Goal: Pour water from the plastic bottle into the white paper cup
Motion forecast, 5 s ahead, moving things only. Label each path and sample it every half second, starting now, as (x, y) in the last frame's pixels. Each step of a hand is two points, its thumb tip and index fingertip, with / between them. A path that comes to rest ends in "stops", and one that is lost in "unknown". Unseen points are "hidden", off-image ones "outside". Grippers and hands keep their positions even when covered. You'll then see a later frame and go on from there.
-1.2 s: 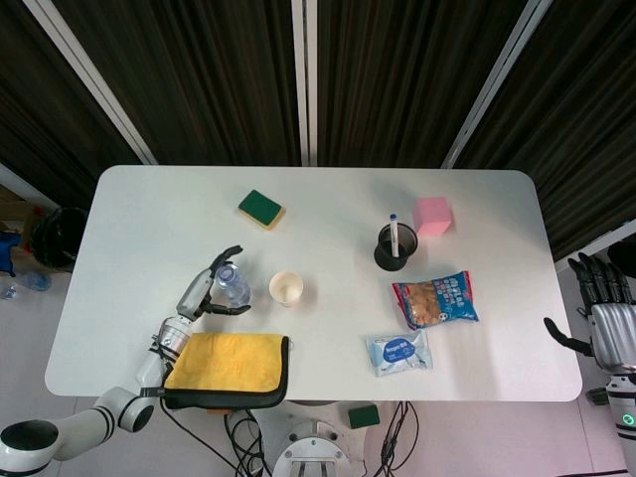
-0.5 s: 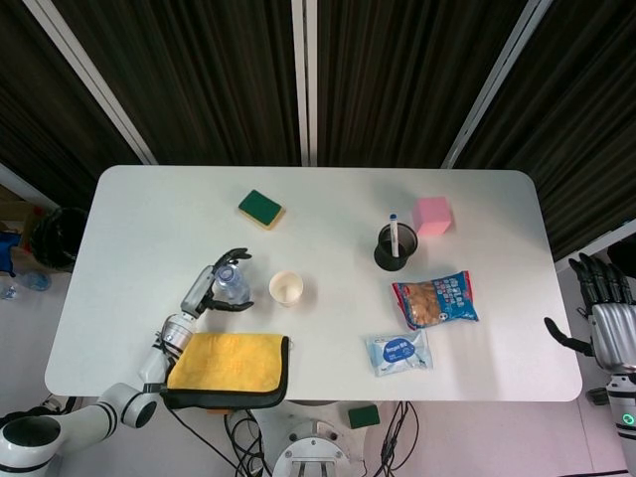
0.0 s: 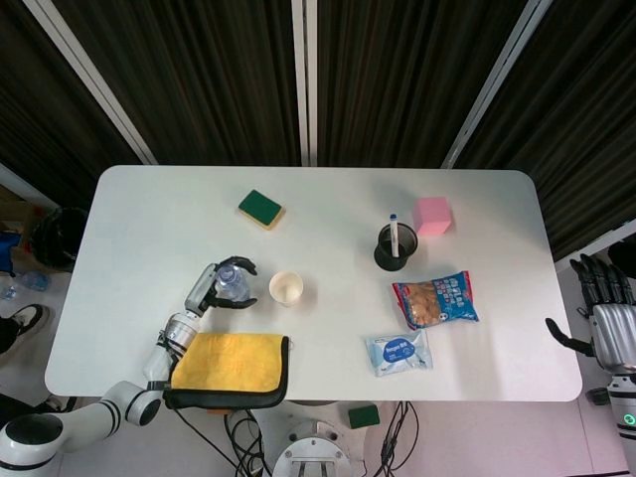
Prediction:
clear plastic water bottle: (234, 285) (231, 283) (228, 279) (225, 276) (230, 278) (228, 269) (228, 265) stops
left robot hand: (256, 299)/(255, 273) (256, 294)/(250, 283) (253, 286)/(245, 281) (251, 283)/(243, 277) (254, 285)/(250, 269) (246, 288)/(251, 259) (247, 285)/(253, 257) stops

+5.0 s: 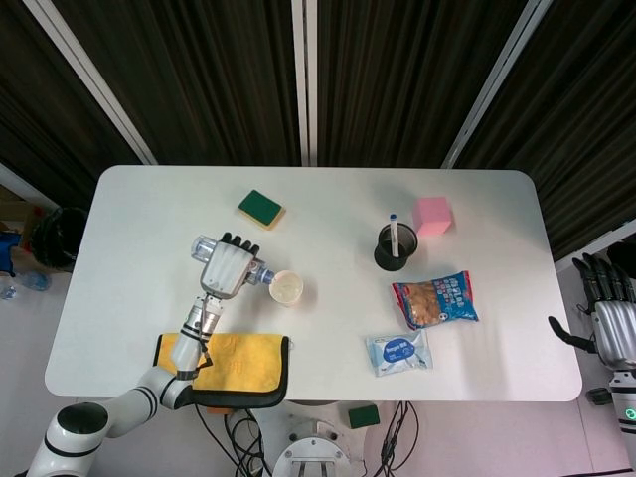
clear plastic water bottle: (231, 261) (230, 260) (229, 262) (221, 266) (209, 265) (205, 264) (202, 265) (200, 265) (195, 268) stops
left robot hand: (248, 282)/(257, 255) (246, 281)/(256, 254) (245, 283)/(254, 255) (240, 278)/(238, 255) (233, 269)/(223, 254) (229, 265)/(221, 257) (225, 265)/(221, 257) (224, 266)/(221, 243) (219, 269)/(201, 229) (204, 290)/(182, 242) (170, 315)/(142, 257)

